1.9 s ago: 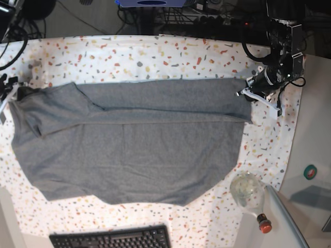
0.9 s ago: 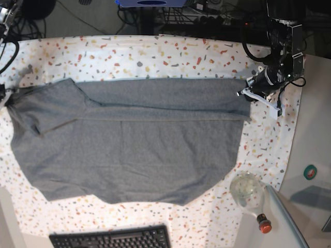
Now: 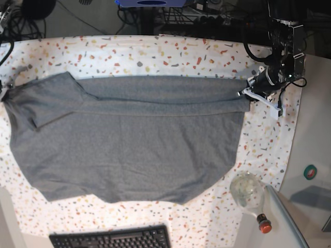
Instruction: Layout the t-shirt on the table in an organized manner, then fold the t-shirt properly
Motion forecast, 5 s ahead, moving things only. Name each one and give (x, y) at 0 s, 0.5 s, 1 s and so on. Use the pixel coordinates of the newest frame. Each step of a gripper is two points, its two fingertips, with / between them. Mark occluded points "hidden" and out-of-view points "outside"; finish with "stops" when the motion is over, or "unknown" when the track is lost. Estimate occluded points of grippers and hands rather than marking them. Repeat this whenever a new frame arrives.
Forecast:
grey t-shirt: (127, 135) (128, 135) (128, 135) (128, 135) (124, 130) (120, 135) (123, 118) (125, 109) stops
robot's left gripper: (252, 98)/(252, 98) (253, 98)/(252, 98) (252, 98)/(252, 98) (252, 98)/(252, 98) (252, 97)/(252, 97) (252, 137)/(252, 137) (259, 82)/(259, 82) (254, 58)/(254, 58) (256, 60)/(255, 60) (276, 54)/(258, 64) (292, 90)/(292, 90)
robot's right gripper: (4, 101)/(2, 101) outside (6, 95)/(0, 82) (11, 99)/(9, 87) (15, 88)/(15, 87) outside outside outside outside outside outside

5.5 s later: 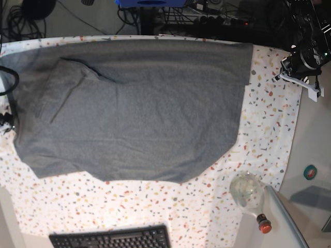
robot's left gripper: (285, 80)/(285, 80) (285, 80)/(285, 80) (286, 80)/(285, 80) (285, 79)/(285, 79) (285, 81)/(285, 81) (286, 80)/(286, 80) (285, 78)/(285, 78) (285, 77)/(285, 77) (285, 78)/(285, 78) (285, 78)/(285, 78) (251, 120)/(242, 123)
robot's right gripper: (7, 132)/outside (0, 145)/outside (14, 137)/(2, 130) (0, 130)/outside (18, 111)/(17, 110) (12, 127)/(2, 121) (11, 145)/(1, 140) (11, 146)/(1, 141) (17, 139)/(8, 135) (10, 141)/(10, 141) (8, 154)/(8, 154)

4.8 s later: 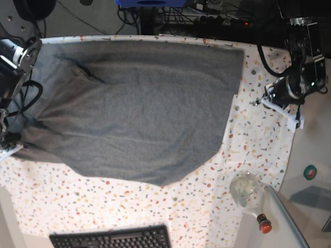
grey t-shirt: (119, 107) (120, 106) (121, 106) (122, 105) (122, 105) (122, 104) (121, 100) (117, 97) (111, 96) (107, 95) (108, 95)
robot's left gripper: (266, 105)/(266, 106) (241, 125)/(217, 135) (231, 127)/(231, 127) (239, 126)/(239, 126) (253, 131)/(228, 144) (224, 141)/(220, 142) (237, 142)/(236, 142) (211, 109)/(210, 108) (174, 114)/(174, 113) (182, 90)/(181, 89) (196, 103)/(175, 85)

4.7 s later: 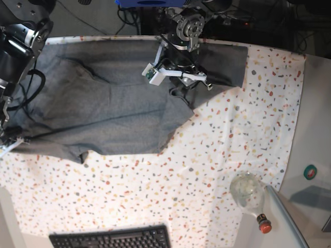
grey t-shirt: (108, 95) (108, 95) (108, 95) (108, 95) (108, 95) (108, 95) (112, 99) (115, 106) (119, 113) (122, 119) (123, 116)
robot's left gripper: (186, 93)/(175, 84) (211, 128)/(178, 110) (202, 127)/(173, 121) (197, 121)/(171, 111) (183, 122)/(168, 117) (179, 118)/(173, 115) (194, 152)/(193, 152) (213, 176)/(212, 176) (214, 177)/(213, 177) (207, 188)/(206, 188) (211, 182)/(210, 181)
robot's right gripper: (4, 150)/(4, 150) (5, 150)/(4, 150) (5, 148)/(5, 148) (6, 146)/(5, 146) (6, 146)/(5, 146) (6, 146)/(5, 146) (6, 149)/(5, 149) (5, 174)/(5, 174) (12, 173)/(12, 173) (12, 173)/(12, 173) (9, 168)/(9, 168)

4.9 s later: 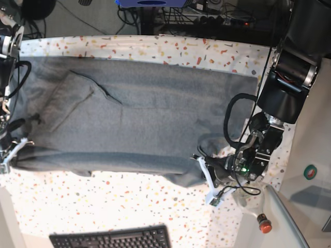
grey t-shirt: (122, 118) (126, 107) (130, 104) (132, 101) stops
robot's left gripper: (207, 178)/(206, 178) (217, 154)/(216, 153) (221, 131)/(220, 131) (222, 121)/(221, 121) (228, 116)/(224, 113) (271, 128)/(244, 114) (297, 72)/(296, 72) (312, 52)/(312, 52) (305, 51)/(305, 51) (275, 75)/(275, 75) (252, 79)/(252, 79)
robot's right gripper: (12, 168)/(12, 168) (14, 150)/(13, 150) (17, 132)/(16, 132) (17, 123)/(17, 123) (29, 117)/(21, 118) (36, 119)/(17, 121) (78, 139)/(77, 139) (213, 118)/(201, 135) (230, 113)/(217, 132) (97, 112)/(97, 112) (32, 87)/(32, 86)

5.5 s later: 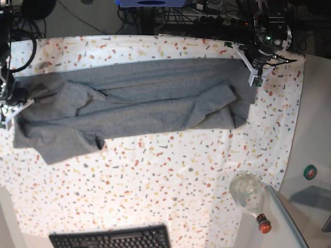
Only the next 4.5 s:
grey t-shirt: (131, 104) (118, 96) (117, 93) (117, 91) stops
robot's left gripper: (248, 64)/(247, 64) (244, 69)/(244, 69) (250, 78)/(250, 78) (277, 73)/(277, 73) (290, 67)/(290, 67) (290, 66)/(290, 66) (290, 66)/(290, 66) (288, 68)/(288, 68) (295, 74)/(294, 74) (294, 73)/(294, 73)
robot's right gripper: (20, 105)/(20, 105) (10, 90)/(9, 89) (9, 86)/(9, 86) (16, 158)/(3, 150) (25, 150)/(12, 143) (30, 144)/(23, 141) (26, 144)/(25, 144) (25, 120)/(24, 120) (34, 93)/(33, 93) (33, 83)/(33, 82)

